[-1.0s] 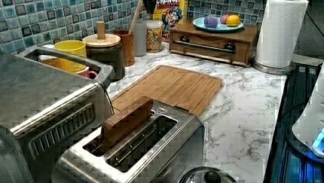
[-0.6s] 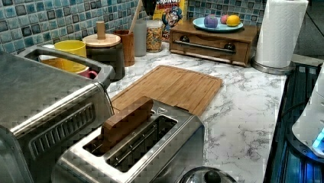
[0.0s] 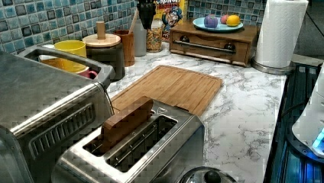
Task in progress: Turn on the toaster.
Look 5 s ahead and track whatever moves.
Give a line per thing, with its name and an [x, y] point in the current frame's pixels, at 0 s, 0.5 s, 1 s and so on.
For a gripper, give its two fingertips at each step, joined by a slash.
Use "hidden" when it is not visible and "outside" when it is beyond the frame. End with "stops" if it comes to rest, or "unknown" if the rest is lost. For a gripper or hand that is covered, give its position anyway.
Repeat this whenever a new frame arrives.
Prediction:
brown toy bread slice: [128, 128] [128, 128] [128, 128] [128, 128] [128, 128] [128, 128] [128, 128] [128, 128] [128, 135] [127, 143] [125, 146]
black robot gripper: [148, 29]/[146, 28] [160, 50]/[159, 48] [173, 60]/[173, 58] [187, 71]/[187, 68] [198, 80]/[198, 77] [189, 92]/[190, 89] [190, 106]/[191, 103] [189, 112]/[191, 108] [187, 120]/[188, 116] [184, 127]/[186, 124] [182, 133]/[184, 129]

